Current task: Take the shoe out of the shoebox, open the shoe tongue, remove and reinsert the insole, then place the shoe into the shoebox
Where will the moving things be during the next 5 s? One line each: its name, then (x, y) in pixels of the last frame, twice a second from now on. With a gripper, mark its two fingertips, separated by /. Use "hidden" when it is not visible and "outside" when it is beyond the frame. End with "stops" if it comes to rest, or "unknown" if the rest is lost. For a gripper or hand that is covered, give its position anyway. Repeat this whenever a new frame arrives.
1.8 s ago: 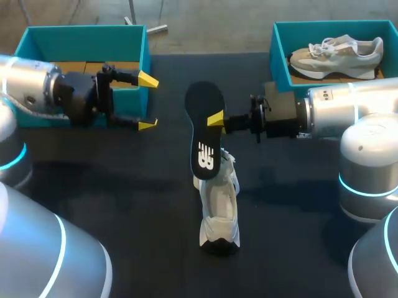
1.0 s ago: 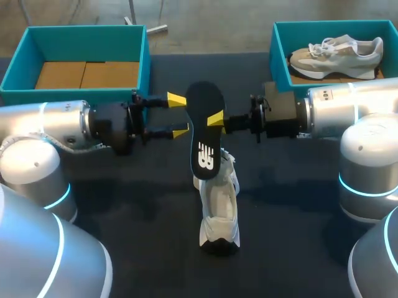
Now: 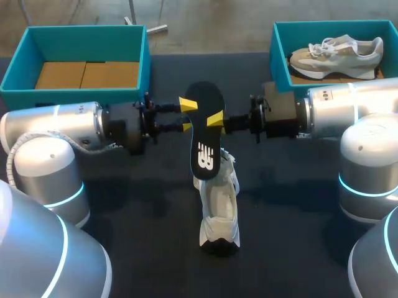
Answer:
black insole with white logo: (205, 129) (205, 130) (205, 130) (205, 130) (205, 130) (205, 130) (202, 135) (197, 142) (180, 158) (171, 172) (161, 184)
robot's left gripper: (197, 107)/(198, 118) (202, 109)/(203, 116) (204, 111)/(204, 115) (205, 111)/(205, 118) (204, 111)/(205, 117) (203, 110)/(203, 116) (204, 113)/(204, 115) (195, 125)/(195, 127) (172, 146)/(172, 148) (164, 152)/(164, 154) (167, 165)/(166, 167)
robot's right gripper: (207, 124)/(207, 125) (207, 125)/(207, 126) (207, 125)/(207, 126) (207, 125)/(207, 126) (207, 125)/(207, 126) (207, 125)/(207, 126) (207, 125)/(207, 127) (217, 122)/(224, 141) (243, 122)/(254, 139) (247, 122)/(257, 139) (258, 148)/(270, 149)

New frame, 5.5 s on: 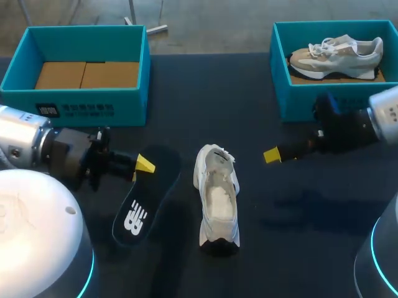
black insole with white logo: (147, 193) (156, 198) (161, 204) (165, 209) (170, 215) (175, 224) (183, 228) (186, 233) (192, 236) stops
robot's left gripper: (153, 171)/(153, 173) (164, 181)/(163, 184) (173, 190)/(172, 192) (173, 192)/(172, 195) (180, 204)/(179, 207) (186, 212)/(185, 215) (192, 216)/(191, 219) (195, 222)/(195, 225) (201, 223)/(201, 226) stops
robot's right gripper: (266, 159)/(279, 158) (267, 179)/(277, 166) (265, 197)/(277, 178) (266, 207)/(276, 185) (252, 233)/(261, 203) (246, 233)/(255, 203) (246, 236)/(253, 205) stops

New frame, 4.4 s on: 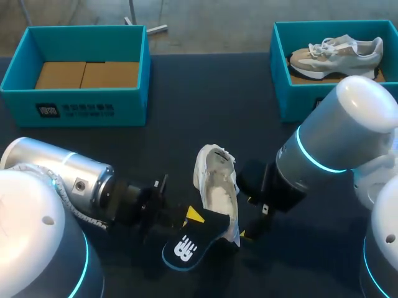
black insole with white logo: (195, 236) (194, 237) (192, 237) (190, 247) (193, 247) (194, 242) (192, 238) (193, 235) (200, 234) (205, 233) (208, 235)
robot's left gripper: (203, 223)/(202, 225) (203, 222)/(202, 225) (200, 226)/(199, 228) (199, 231)/(198, 234) (203, 229)/(202, 231) (201, 226)/(201, 228) (199, 222)/(198, 225) (197, 217)/(197, 219) (205, 214)/(205, 217) (209, 218)/(209, 221) (212, 219)/(212, 221)

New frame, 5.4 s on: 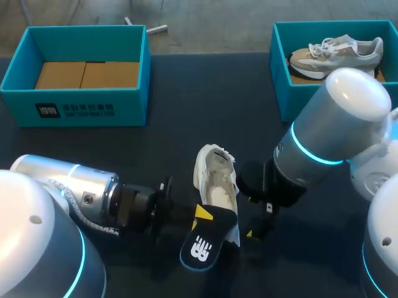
black insole with white logo: (208, 235) (209, 234) (211, 233) (217, 231) (221, 228) (222, 225) (220, 226) (219, 224) (220, 222) (221, 220) (220, 218)
robot's left gripper: (212, 219)/(212, 222) (212, 218)/(211, 220) (213, 217)/(213, 220) (218, 217)/(218, 219) (221, 213)/(221, 216) (222, 211)/(221, 213) (219, 213)/(219, 215) (217, 211)/(217, 214) (218, 210)/(218, 212) stops

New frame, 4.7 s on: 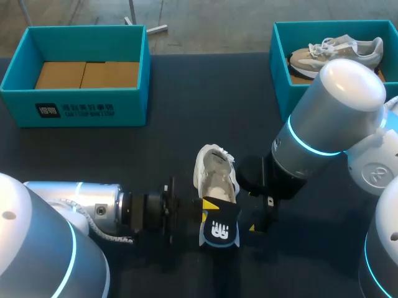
black insole with white logo: (221, 220) (220, 217) (221, 214) (222, 212) (224, 209) (225, 209) (226, 210) (226, 212) stops
robot's left gripper: (218, 209)/(218, 211) (217, 207)/(217, 209) (218, 205)/(218, 207) (217, 203)/(217, 206) (218, 201)/(219, 204) (220, 202)/(220, 205) (221, 203)/(221, 205) (220, 202)/(220, 207) (220, 200)/(220, 208) (221, 200)/(221, 209) (224, 200)/(224, 208)

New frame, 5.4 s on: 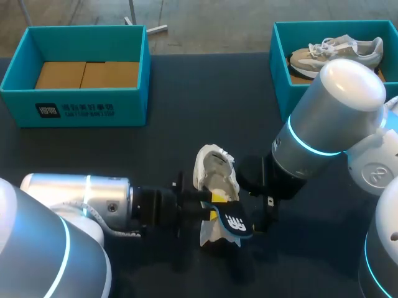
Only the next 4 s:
black insole with white logo: (226, 212) (225, 209) (224, 207) (223, 204) (223, 202) (224, 202) (224, 204) (224, 202) (224, 199)
robot's left gripper: (226, 202)/(225, 210) (225, 205)/(225, 208) (222, 205)/(222, 207) (219, 202)/(219, 204) (218, 201)/(218, 203) (219, 201)/(219, 205) (221, 199)/(220, 207) (225, 199)/(224, 207) (227, 200)/(226, 207)

